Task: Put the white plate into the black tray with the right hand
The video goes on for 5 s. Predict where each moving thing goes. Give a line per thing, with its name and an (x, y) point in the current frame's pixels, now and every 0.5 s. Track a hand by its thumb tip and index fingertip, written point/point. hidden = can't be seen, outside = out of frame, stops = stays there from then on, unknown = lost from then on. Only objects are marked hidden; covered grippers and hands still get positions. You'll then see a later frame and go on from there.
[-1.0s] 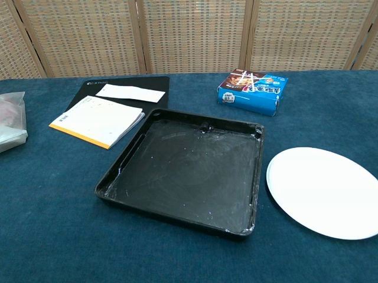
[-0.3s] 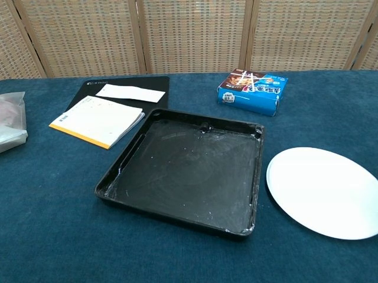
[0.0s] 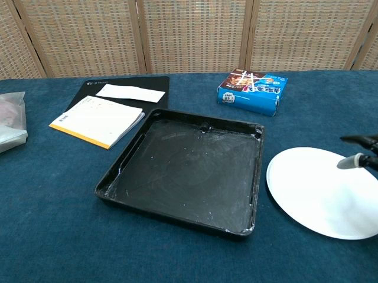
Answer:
white plate: (328, 193) (328, 193) (327, 189) (321, 171) (318, 158) (327, 136) (289, 91) (199, 117) (172, 138) (176, 149) (191, 160)
right robot hand: (377, 227)/(337, 166) (348, 251)/(305, 195) (338, 236)/(304, 191) (331, 206)/(308, 179) (330, 182)/(330, 178) (349, 147)/(349, 144) (310, 97)/(309, 94) (217, 115)/(215, 111) (187, 135)/(185, 132) (199, 151)/(173, 125) (236, 155)/(169, 101)

